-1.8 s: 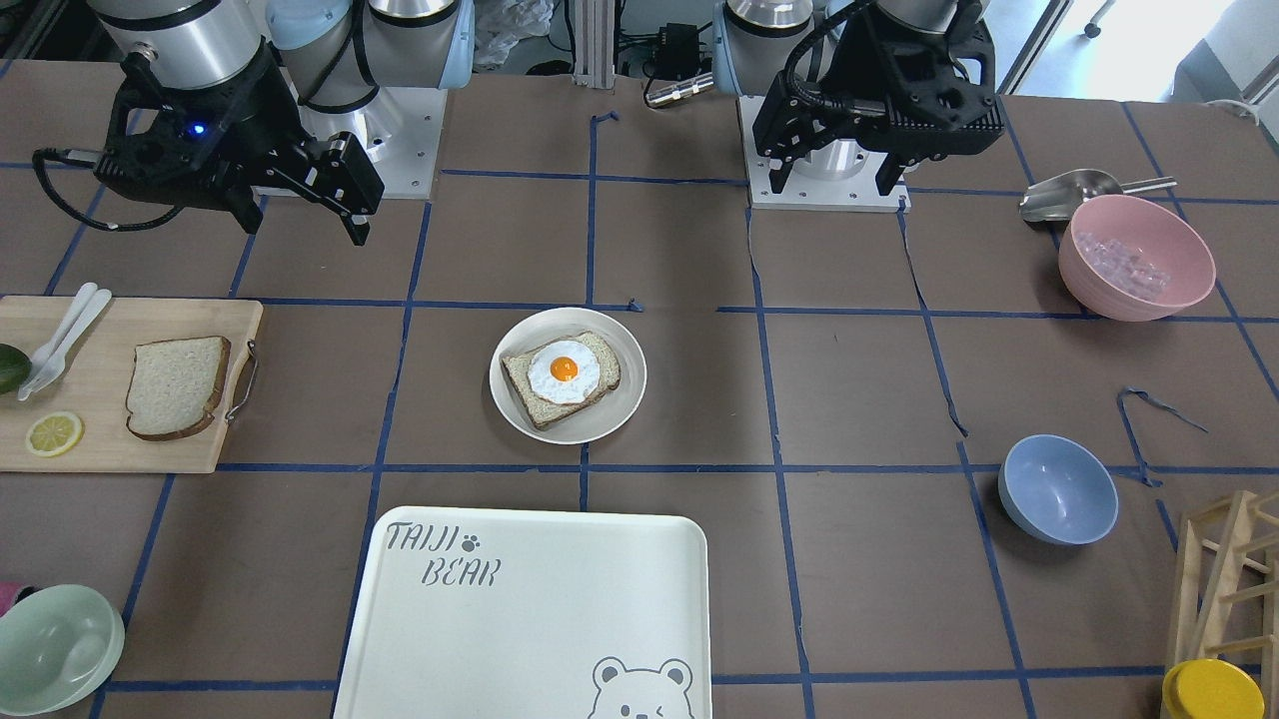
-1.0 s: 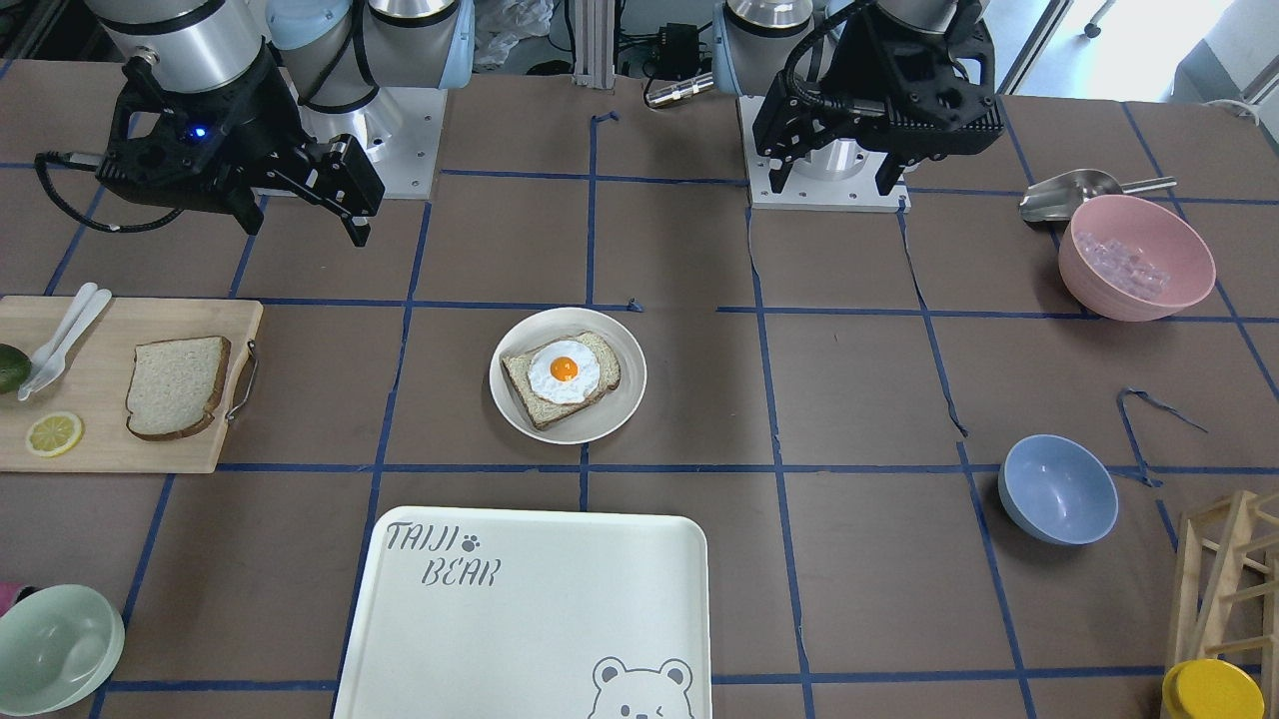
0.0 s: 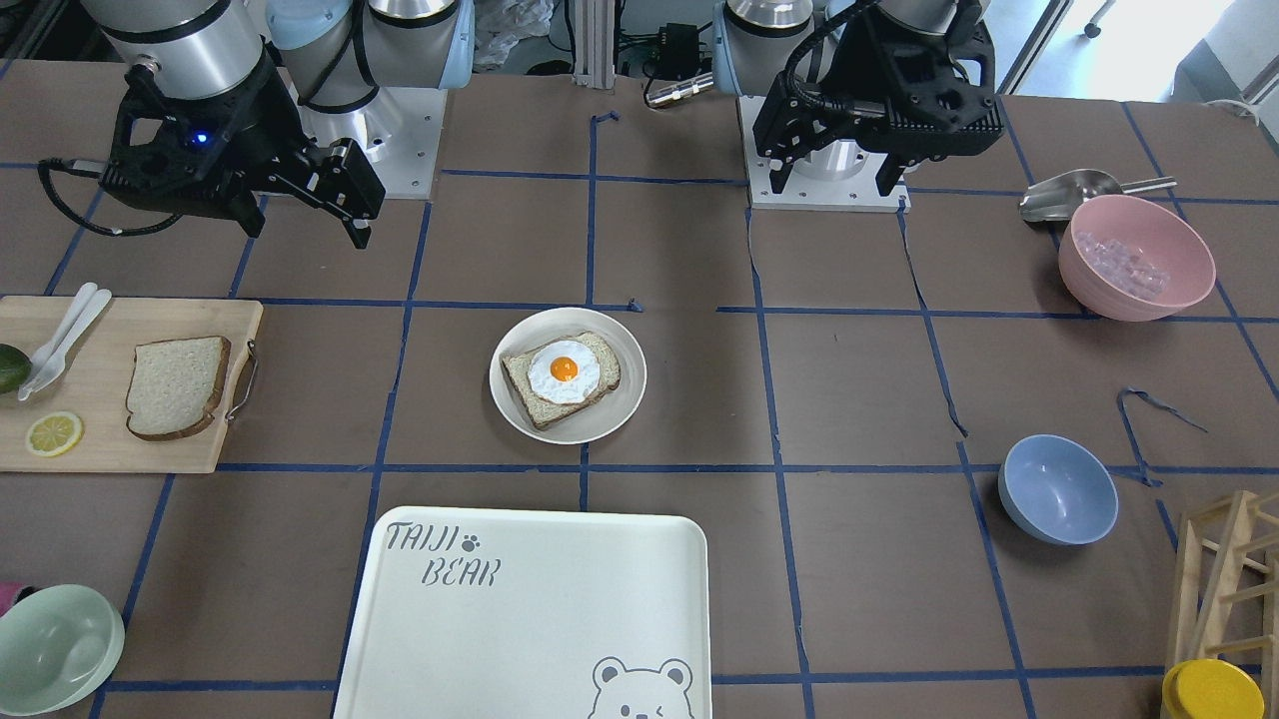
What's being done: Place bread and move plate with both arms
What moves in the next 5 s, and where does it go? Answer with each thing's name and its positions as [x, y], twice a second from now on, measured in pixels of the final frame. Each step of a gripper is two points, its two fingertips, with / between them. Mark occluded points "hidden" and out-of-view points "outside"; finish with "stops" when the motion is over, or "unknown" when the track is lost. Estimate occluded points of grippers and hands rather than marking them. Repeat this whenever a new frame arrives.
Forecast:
robot's right gripper: [361, 241]/[264, 230] [361, 243]/[264, 233] [361, 245]/[264, 235] [360, 243]/[263, 234] [362, 248]/[267, 238] [354, 267]/[258, 259] [281, 308]/[186, 293] [224, 383]/[151, 368] [215, 420]/[154, 405] [203, 426]/[151, 412] [206, 429]/[158, 416]

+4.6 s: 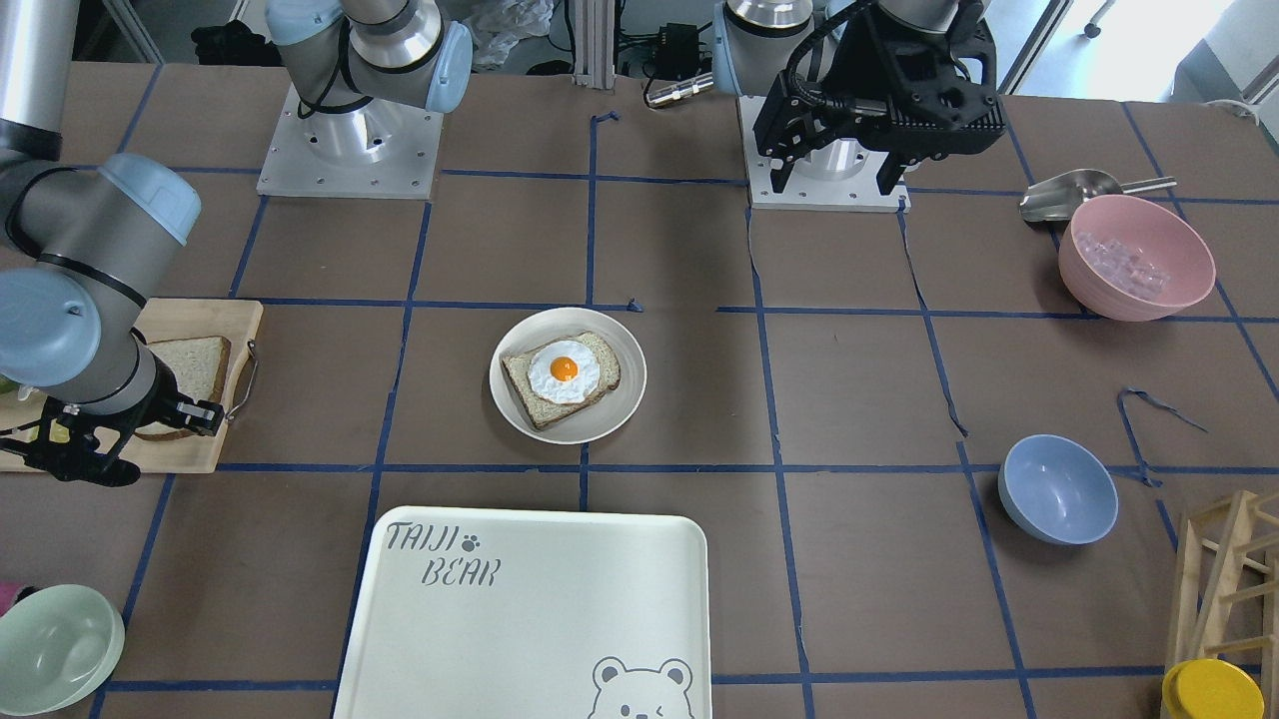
plain bread slice: [176, 385] [176, 385] [176, 385] [176, 385] [176, 383] [172, 376] [166, 364] [175, 353] [194, 342] [213, 331] [356, 323]
robot's right gripper: [203, 426]/[152, 413] [207, 430]/[159, 417] [205, 428]/[161, 415] [208, 422]/[166, 410] [211, 416]/[174, 406] [200, 410]/[185, 405] [190, 387]/[176, 383] [177, 367]/[167, 364] [162, 352]/[151, 350] [197, 335]/[186, 332] [365, 321]/[355, 317]

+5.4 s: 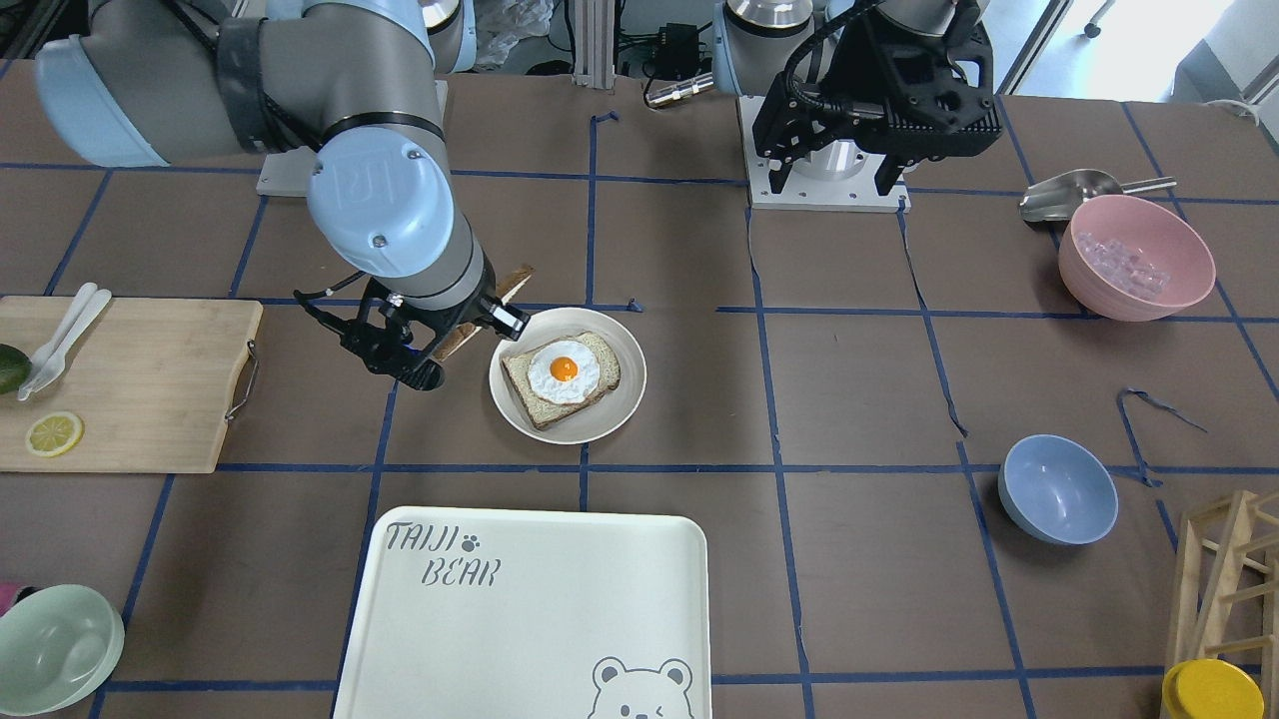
plain bread slice: [482, 318] [517, 327] [550, 337] [559, 352] [562, 360] stops
robot's left gripper: [870, 188]/[775, 186] [871, 187]/[775, 186] [870, 187]/[775, 186] [870, 187]/[774, 186] [869, 190]/[773, 188] [868, 191]/[773, 190] [867, 192]/[772, 191] [865, 197]/[770, 196] [836, 258]/[748, 257] [780, 300]/[704, 301] [741, 331]/[671, 331]
robot's right gripper: [485, 315]/[476, 310] [555, 331]/[547, 326] [557, 333]/[549, 328] [563, 356]/[556, 351] [578, 380]/[571, 375] [586, 392]/[571, 382] [595, 402]/[551, 378] [545, 391]/[464, 375] [456, 348]/[365, 348] [419, 326]/[324, 337] [375, 302]/[274, 314]

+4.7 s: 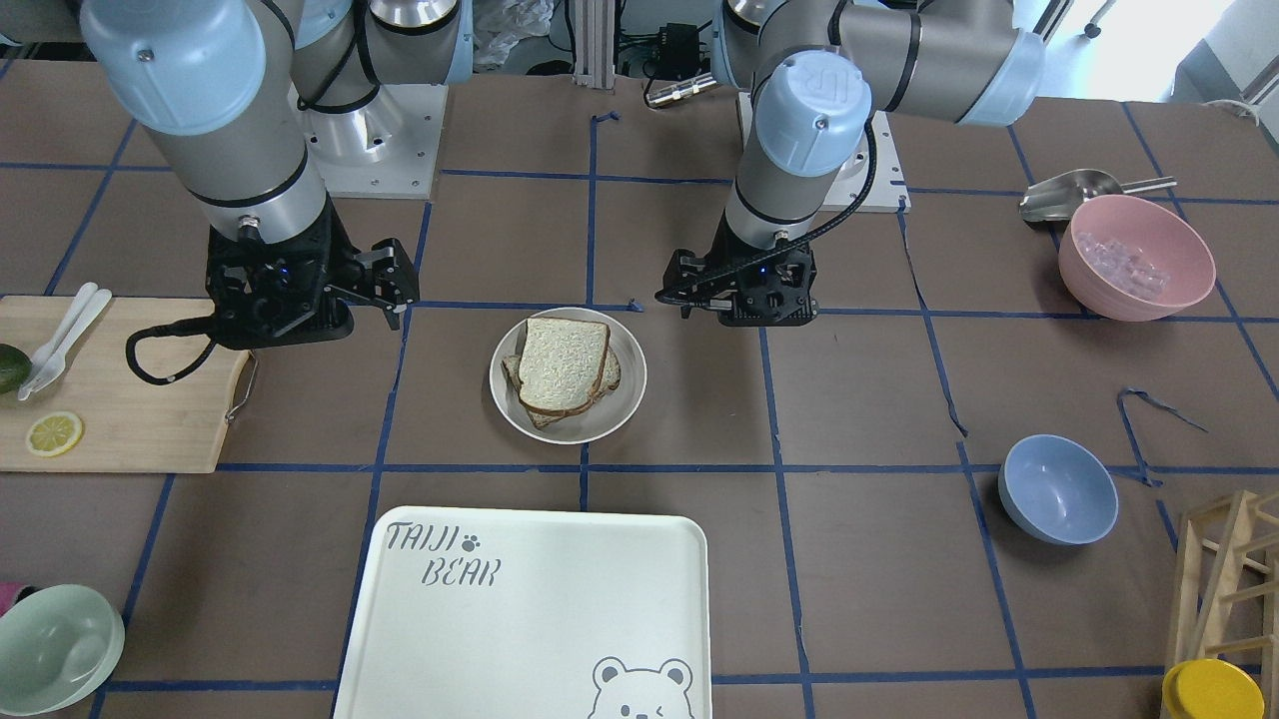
plain bread slice: [564, 364] [564, 364] [564, 364] [565, 364] [567, 365] [569, 367] [556, 369] [543, 369] [537, 373] [525, 456] [512, 540]
round white plate: [567, 375] [567, 375] [567, 375] [569, 376] [573, 377] [577, 379] [567, 379] [556, 379] [553, 385] [541, 469] [528, 555]
toast with fried egg: [562, 375] [562, 375] [562, 375] [563, 376] [567, 377] [571, 379] [561, 381] [550, 382] [545, 387] [535, 471] [523, 556]
robot's left gripper: [759, 309]/[685, 310] [731, 343]/[662, 343] [707, 367]/[642, 368] [686, 378]/[625, 379] [673, 380]/[630, 380] [652, 379]/[647, 379] [643, 376]/[639, 376] [629, 371]/[626, 370] [629, 382]/[626, 381] [631, 446]/[628, 445] [620, 546]/[617, 546]
robot's right gripper: [394, 321]/[296, 332] [368, 283]/[266, 294] [360, 259]/[255, 268] [358, 240]/[252, 249] [357, 240]/[252, 240] [353, 236]/[247, 235] [356, 231]/[251, 230] [349, 231]/[243, 229] stops

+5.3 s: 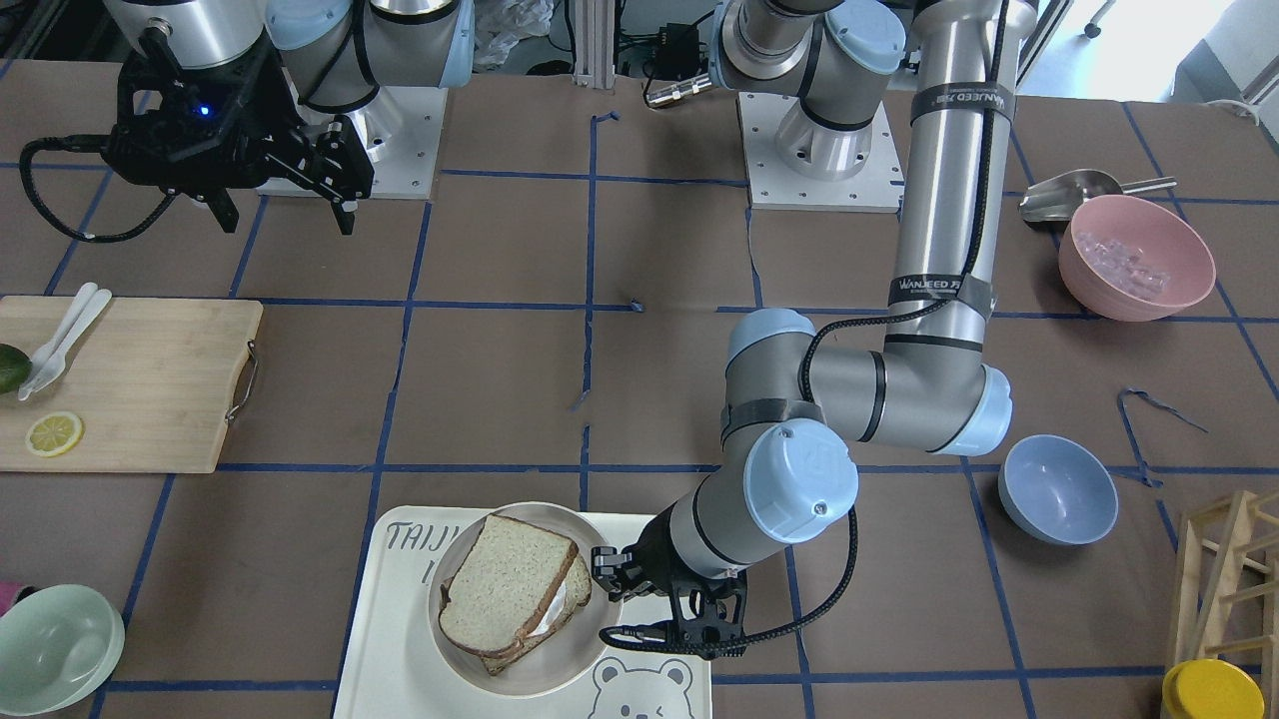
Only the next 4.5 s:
robot's left gripper: [615, 587]/[612, 586] [616, 604]/[613, 604] [634, 602]/[602, 601] [676, 555]/[601, 552] [700, 447]/[623, 442] [728, 327]/[649, 320] [749, 249]/[670, 241] [795, 199]/[708, 194] [815, 223]/[723, 214] [820, 230]/[727, 221]

